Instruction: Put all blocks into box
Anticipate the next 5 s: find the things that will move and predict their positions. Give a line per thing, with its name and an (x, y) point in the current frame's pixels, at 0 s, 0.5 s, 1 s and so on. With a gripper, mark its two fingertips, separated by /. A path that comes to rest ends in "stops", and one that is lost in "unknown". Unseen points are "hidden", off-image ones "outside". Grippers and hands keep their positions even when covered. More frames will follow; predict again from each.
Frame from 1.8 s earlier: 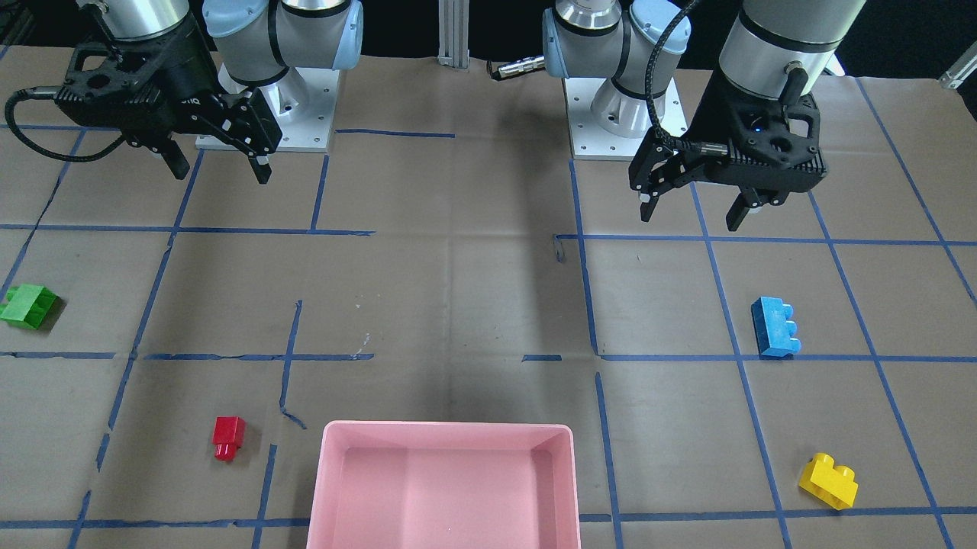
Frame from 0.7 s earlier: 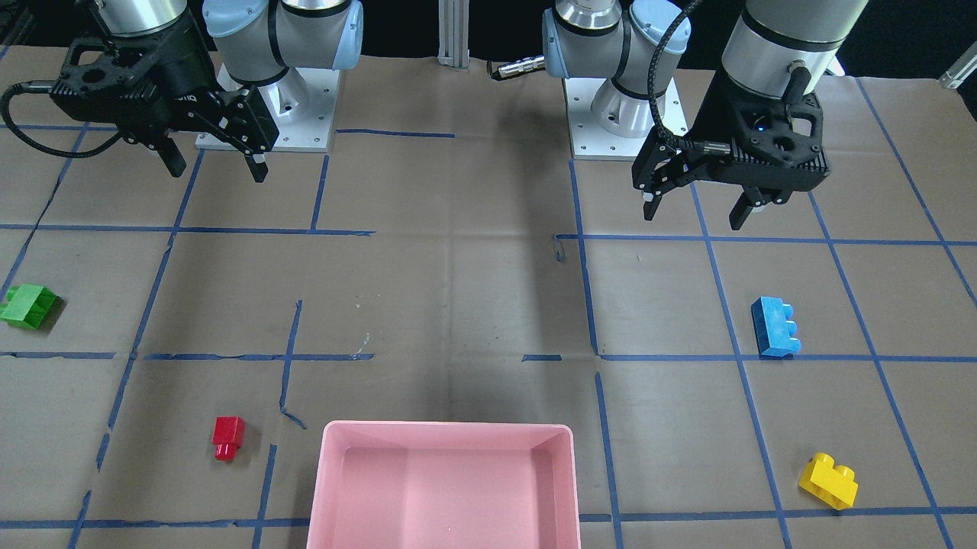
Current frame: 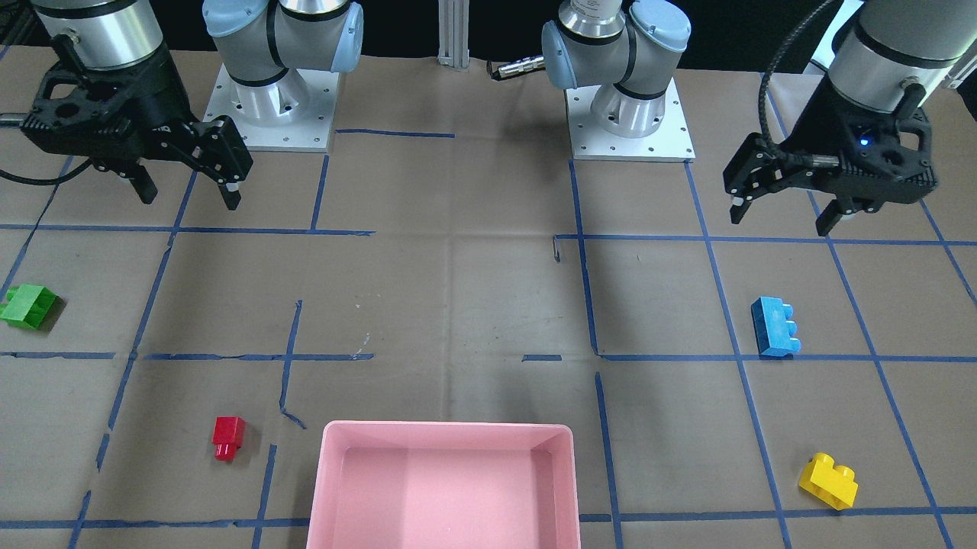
blue block: (775, 326) (775, 326) (775, 326) (775, 326) (775, 326) (775, 326) (775, 326) (775, 326) (777, 327) (780, 329) (817, 343)
robot's left gripper: (813, 232)/(736, 220) (885, 219)/(818, 202) (907, 228)/(848, 211) (877, 282)/(821, 269) (849, 328)/(795, 317) (812, 335)/(762, 324) (798, 329)/(749, 319) (797, 333)/(749, 322) (795, 336)/(749, 325) (792, 339)/(760, 331) (828, 347)/(792, 339)
robot's right gripper: (230, 207)/(153, 201) (108, 216)/(28, 207) outside (2, 290)/outside (35, 300)/outside (32, 290)/outside (40, 312)/outside (42, 314)/outside (42, 312)/(3, 307) (36, 306)/(1, 300) outside

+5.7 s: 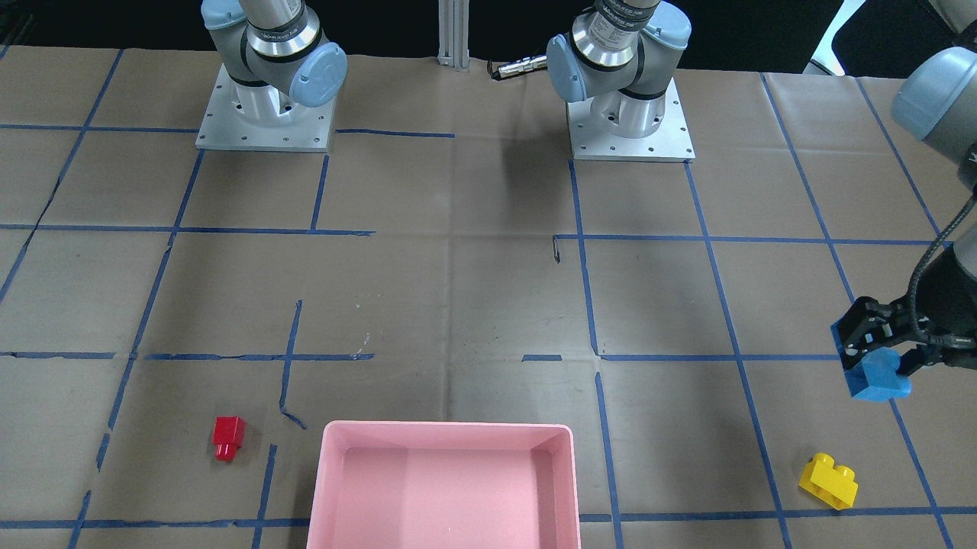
green block: hidden hidden hidden hidden (26, 412) (84, 440) (175, 485) (266, 530) (329, 539) (374, 544) hidden
blue block: (872, 363) (714, 425) (556, 488) (505, 510) (512, 512) stops
robot's left gripper: (885, 375)/(838, 367) (750, 441)/(700, 440) (571, 502)/(521, 506) (517, 511)/(469, 515) (580, 511)/(503, 519) (769, 499)/(687, 503) (915, 467)/(840, 465) outside/(914, 451) outside/(950, 467) outside/(958, 497) (915, 453)/(900, 507)
robot's right gripper: outside outside outside outside outside (101, 447)/(55, 420) (193, 495)/(145, 470) (293, 533)/(243, 509) outside/(337, 541) outside/(351, 535) outside/(336, 518)

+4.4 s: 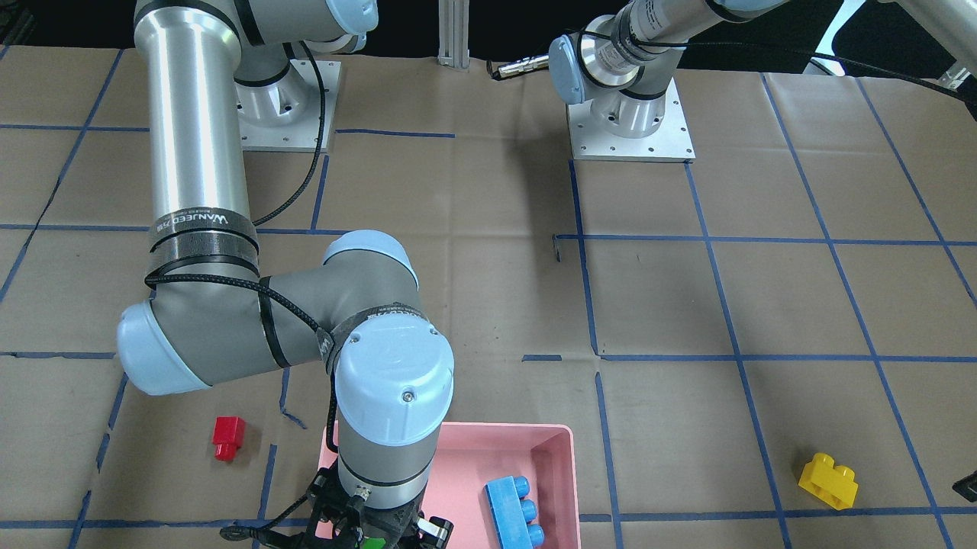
yellow block: (827, 482) (827, 482) (827, 482) (827, 482) (827, 482) (827, 482) (826, 483) (825, 484) (829, 486) (838, 471) (843, 443)
robot's left gripper: outside/(961, 491) (936, 453)/(920, 507) (871, 454)/(859, 505) (838, 449)/(825, 496) (841, 448)/(829, 495) (844, 454)/(833, 501) (837, 458)/(827, 503) (827, 467)/(819, 502) (826, 471)/(820, 502) (852, 463)/(847, 495) (873, 418)/(868, 452)
robot's right gripper: outside/(351, 536) outside/(340, 523) (396, 527)/(317, 491) (346, 467)/(270, 430) (299, 440)/(223, 402) (197, 409)/(126, 375) (181, 383)/(114, 361) (231, 364)/(165, 362) (235, 397)/(170, 397) (239, 425)/(175, 425) (254, 433)/(191, 433)

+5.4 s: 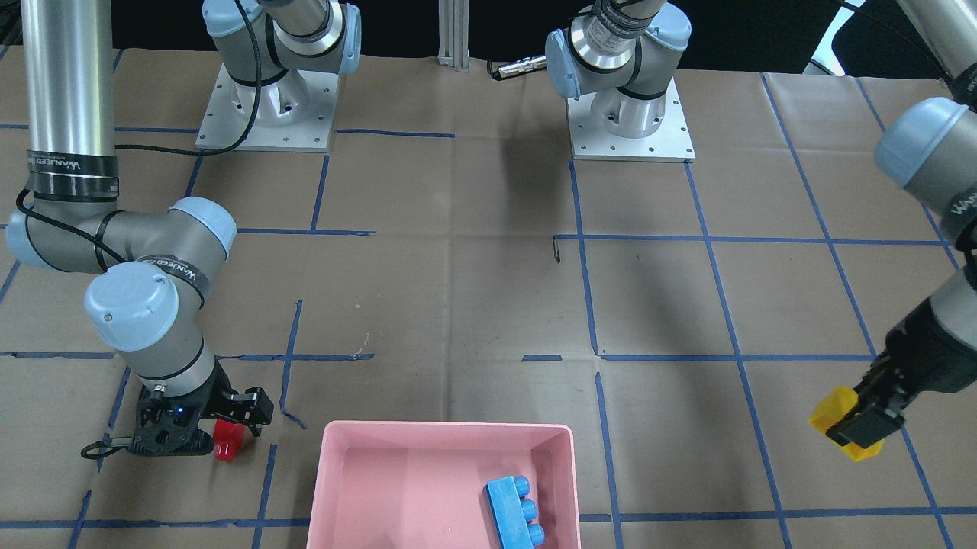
yellow block: (847, 422) (714, 452) (597, 494) (515, 528) (491, 528) (468, 529) stops
red block: (227, 438) (227, 439) (223, 438) (218, 445) (219, 467) (220, 489) (275, 514) (362, 542) (413, 519) (405, 504) (372, 497)
robot's left gripper: (850, 408)/(836, 440) (723, 431)/(688, 452) (603, 484)/(556, 495) (535, 514)/(489, 524) (543, 516)/(479, 531) (621, 498)/(547, 520) (789, 433)/(719, 460) (832, 352)/(766, 370) (804, 307)/(739, 319) (745, 271)/(677, 282) (718, 231)/(651, 242)
robot's right gripper: (258, 430)/(197, 431) (253, 429)/(206, 429) (245, 425)/(223, 426) (229, 425)/(205, 426) (203, 427)/(176, 426) (224, 452)/(194, 449) (307, 521)/(277, 517) outside (431, 534)/(402, 531) (452, 501)/(415, 499) (435, 492)/(355, 486)

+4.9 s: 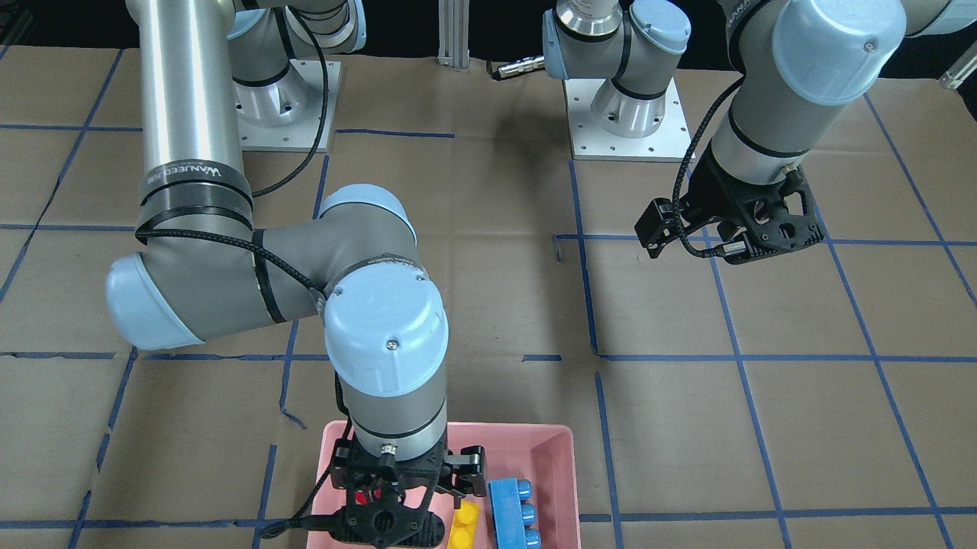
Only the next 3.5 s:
robot's left gripper: (718, 238)/(653, 253) (717, 212)/(646, 214) (720, 184)/(647, 190) (682, 187)/(611, 179) (695, 198)/(624, 184) (720, 209)/(647, 198) stops
robot's right gripper: (453, 498)/(375, 492) (344, 438)/(260, 429) (236, 327)/(156, 314) (192, 271)/(109, 259) (234, 218)/(152, 210) (289, 200)/(209, 199) (295, 203)/(217, 202) (300, 203)/(222, 203)

